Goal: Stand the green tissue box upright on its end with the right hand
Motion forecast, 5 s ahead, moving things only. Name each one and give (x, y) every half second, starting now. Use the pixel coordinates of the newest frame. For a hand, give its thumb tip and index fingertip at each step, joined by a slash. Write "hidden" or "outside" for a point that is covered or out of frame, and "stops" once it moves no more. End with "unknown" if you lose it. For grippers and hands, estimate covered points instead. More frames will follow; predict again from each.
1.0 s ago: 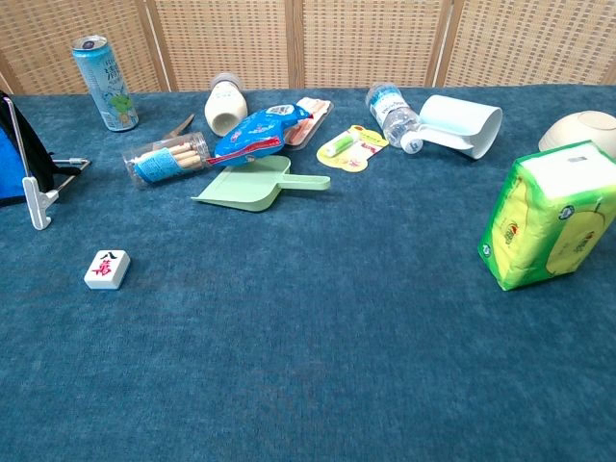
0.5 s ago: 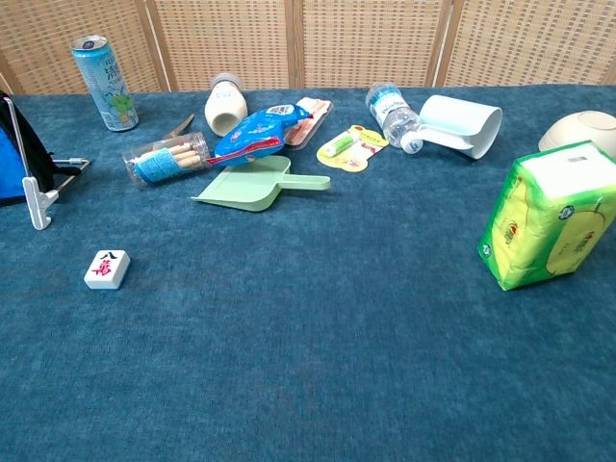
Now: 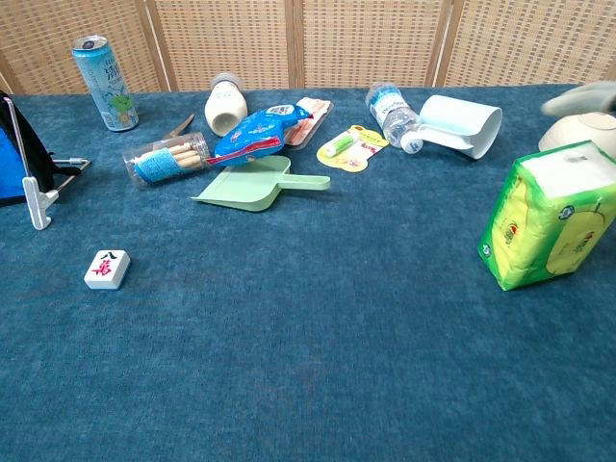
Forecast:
green tissue pack: (549, 215) (549, 215) (545, 214) (519, 207) (459, 195) (433, 202) (469, 215) (496, 243) stops
right robot hand: (614, 236)/(542, 109) (583, 245)/(489, 135) (557, 239)/(476, 158) (524, 220)/(476, 167) (468, 199)/(434, 142) (445, 206)/(420, 138) (483, 229)/(457, 128) (499, 227)/(460, 118) (464, 254)/(408, 141) (432, 259)/(382, 149) (423, 241)/(383, 175)

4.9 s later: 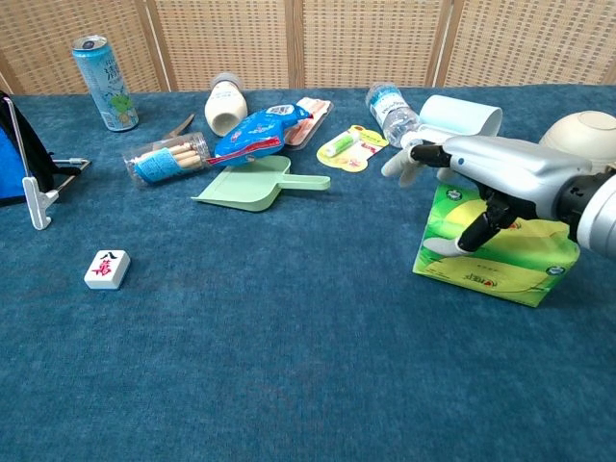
green tissue pack: (496, 244) (494, 259) (460, 246) (403, 217) (378, 183) (387, 203) (389, 219) (403, 223) (429, 239) (440, 247) (440, 247)
right robot hand: (423, 243)/(383, 172) (420, 236)/(383, 187) (394, 208)/(359, 172) (352, 165)/(319, 138) (349, 122)/(322, 89) (359, 153)/(331, 120) (369, 184)/(337, 156) (399, 193)/(352, 129) (425, 233)/(374, 121) (460, 244)/(399, 97) (614, 169)/(501, 15)

